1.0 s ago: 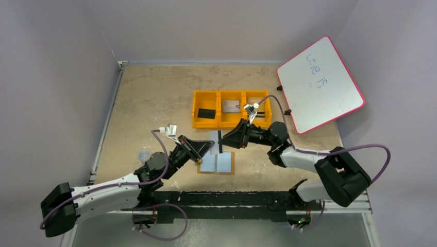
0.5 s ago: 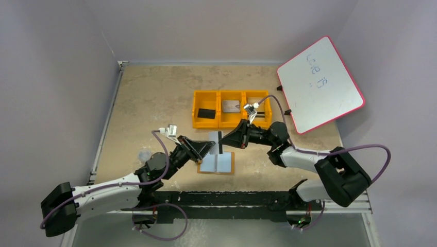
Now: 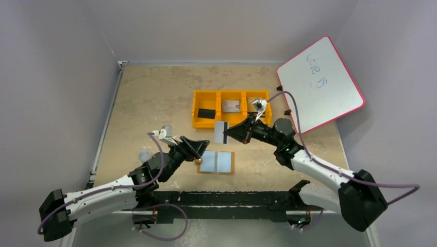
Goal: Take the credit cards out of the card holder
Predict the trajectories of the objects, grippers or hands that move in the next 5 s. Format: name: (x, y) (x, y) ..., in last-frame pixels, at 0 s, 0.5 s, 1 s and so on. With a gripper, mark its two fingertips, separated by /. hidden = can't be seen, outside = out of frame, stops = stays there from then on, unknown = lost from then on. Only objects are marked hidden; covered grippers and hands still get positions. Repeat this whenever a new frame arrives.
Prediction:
grey card with black stripe: (221, 132) (242, 117) hidden hidden hidden hidden hidden hidden (231, 106) stops
robot's left gripper: (200, 142)/(208, 141) (187, 141)/(200, 138) (187, 143)/(201, 139) (184, 143)/(198, 139) (180, 144)/(193, 140) (177, 144)/(190, 141) (177, 145)/(190, 141) (177, 145)/(191, 141) (181, 152)/(197, 148) (188, 156)/(203, 153) (191, 157)/(206, 153)
robot's right gripper: (225, 130)/(225, 130) (245, 117)/(245, 117) (241, 109)/(241, 109) (236, 103)/(236, 103) (232, 100)/(232, 100) (231, 100)/(231, 100) (231, 99)/(232, 98) (231, 99)/(232, 98) (227, 105)/(232, 102) (228, 149)/(231, 148) (226, 154)/(229, 154)

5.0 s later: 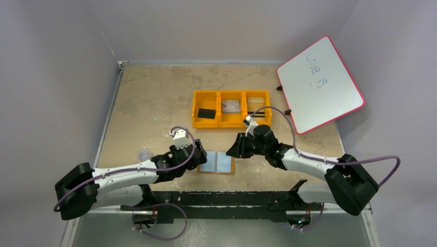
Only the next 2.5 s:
robot's left gripper: (191, 157)/(205, 153) (193, 158)/(207, 155) (198, 160)/(205, 159) (201, 159)/(205, 158) (194, 154)/(206, 151) (159, 127)/(174, 118)
robot's right gripper: (226, 153)/(230, 153) (227, 160)/(231, 160) (222, 157)/(223, 157) (218, 153)/(218, 153) (229, 137)/(238, 136) (264, 105)/(286, 108)

